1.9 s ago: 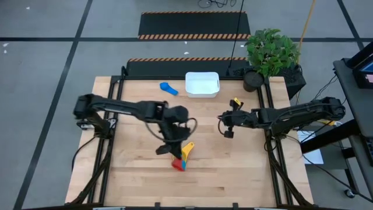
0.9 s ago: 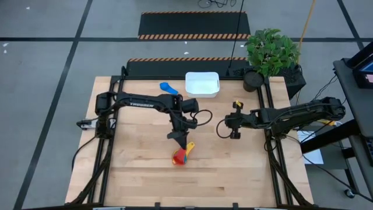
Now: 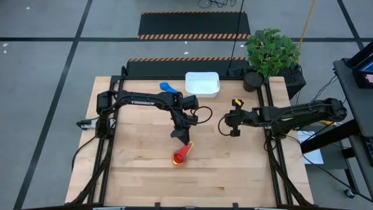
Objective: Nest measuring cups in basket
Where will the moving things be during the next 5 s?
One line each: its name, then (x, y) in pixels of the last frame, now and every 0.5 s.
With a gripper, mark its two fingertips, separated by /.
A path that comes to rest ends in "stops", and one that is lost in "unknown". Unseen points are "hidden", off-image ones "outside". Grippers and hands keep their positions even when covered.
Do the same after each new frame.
robot's left gripper: (188, 142)/(186, 145) (192, 133)/(190, 137) (188, 129)/(188, 135) (183, 132)/(184, 138) (181, 140)/(181, 146) (185, 144)/(185, 152) (186, 146)/(186, 149) (188, 145)/(188, 145) (187, 143)/(187, 143) (193, 146)/(193, 146) (194, 149)/(194, 149)

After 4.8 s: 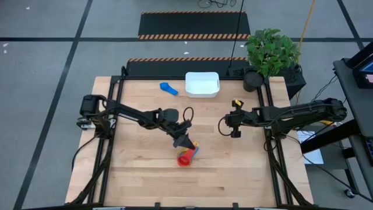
yellow measuring cup: (186, 153) (186, 155) (188, 156) (188, 156) (188, 156) (188, 156) (188, 153) (188, 150) (188, 146) stops
teal measuring cup: (188, 156) (187, 156) (188, 155) (188, 155) (188, 155) (188, 155) (188, 152) (188, 149) (188, 145) stops
red measuring cup: (186, 156) (186, 156) (188, 154) (188, 154) (188, 154) (188, 154) (188, 151) (188, 148) (189, 144) stops
robot's left gripper: (194, 149)/(194, 149) (194, 146)/(194, 148) (195, 140)/(195, 144) (191, 139)/(191, 145) (180, 154)/(180, 162) (180, 182)/(177, 191) (187, 176)/(185, 184) (184, 167)/(183, 175) (179, 152)/(180, 160) (168, 129)/(170, 136) (161, 104)/(166, 110)
robot's right gripper: (225, 118)/(225, 117) (225, 118)/(225, 117) (225, 118)/(225, 117) (221, 123)/(221, 123) (210, 152)/(209, 150) (201, 156)/(201, 155) (198, 150)/(198, 149) (199, 149)/(198, 148) (200, 148)/(200, 147) (211, 144)/(210, 143) (216, 132)/(216, 132)

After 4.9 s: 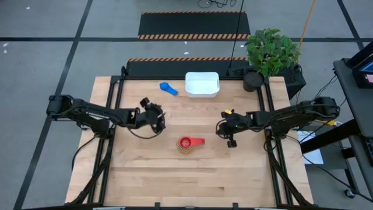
robot's left gripper: (162, 107)/(166, 113) (164, 91)/(169, 98) (168, 91)/(172, 97) (171, 91)/(174, 98) (170, 90)/(174, 96) (173, 91)/(177, 97) (175, 93)/(180, 99) (176, 91)/(181, 97) (174, 88)/(179, 94) (174, 90)/(174, 91) (174, 90)/(174, 90)
robot's right gripper: (216, 134)/(215, 133) (216, 126)/(216, 126) (216, 123)/(216, 122) stops

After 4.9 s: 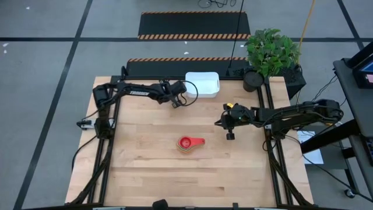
small blue measuring cup: hidden hidden (180, 132) (178, 151) (180, 168) (185, 176) (189, 184) (192, 182) (194, 175) (196, 167) (198, 158)
robot's left gripper: (174, 90)/(174, 90) (180, 96)/(180, 97) (185, 120)/(185, 120) (185, 162)/(185, 162) (182, 176)/(182, 176) (188, 184)/(188, 184) (193, 189)/(193, 189) (193, 191)/(193, 191) (199, 183)/(199, 183) (198, 173)/(198, 173) (202, 164)/(202, 165)
robot's right gripper: (215, 124)/(215, 123) (209, 116)/(209, 116) (206, 131)/(206, 130) (196, 159)/(196, 154) (186, 177)/(186, 170) (190, 186)/(189, 179) (195, 191)/(195, 190) (197, 192)/(197, 192) (195, 189)/(195, 183) (201, 184)/(201, 176) (198, 168)/(198, 160)

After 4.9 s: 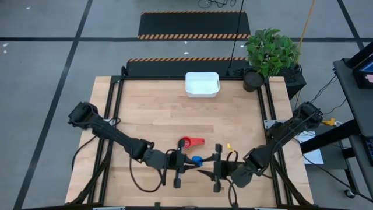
small blue measuring cup: (197, 160) (201, 151) (210, 138) (214, 128) (212, 127) (214, 138) (217, 142) (214, 144) stops
robot's left gripper: (200, 166)/(200, 167) (204, 156)/(204, 157) (200, 143)/(200, 150) (185, 116)/(187, 122) (184, 114)/(186, 120) (194, 124)/(195, 131) (194, 135)/(194, 143) (202, 139)/(203, 147) (203, 141)/(203, 149) (204, 141)/(204, 146) (204, 144)/(204, 144)
robot's right gripper: (199, 170)/(199, 162) (197, 157)/(198, 154) (203, 142)/(203, 142) (208, 130)/(208, 130) (209, 131)/(209, 131) (217, 144)/(217, 144) (224, 146)/(224, 146) (221, 148)/(221, 148) stops

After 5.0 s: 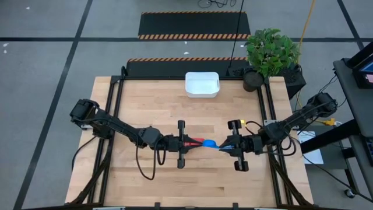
small blue measuring cup: (214, 145) (204, 131) (189, 137) (189, 140) (189, 139) (189, 138) (189, 138) (193, 137) (189, 143) (188, 145) (188, 146)
robot's left gripper: (204, 144)/(204, 144) (193, 134)/(193, 134) (178, 137)/(178, 137) (177, 139)/(177, 140) (178, 138)/(178, 138) (178, 137)/(178, 139) (177, 127)/(177, 135) (176, 129)/(177, 137) (176, 139)/(176, 148) stops
robot's right gripper: (220, 149)/(220, 147) (217, 140)/(218, 129) (214, 142)/(213, 132) (208, 143)/(206, 134) (204, 141)/(203, 136) (203, 139)/(203, 139) (203, 139)/(203, 139) (207, 140)/(207, 140) (202, 144)/(202, 144) stops

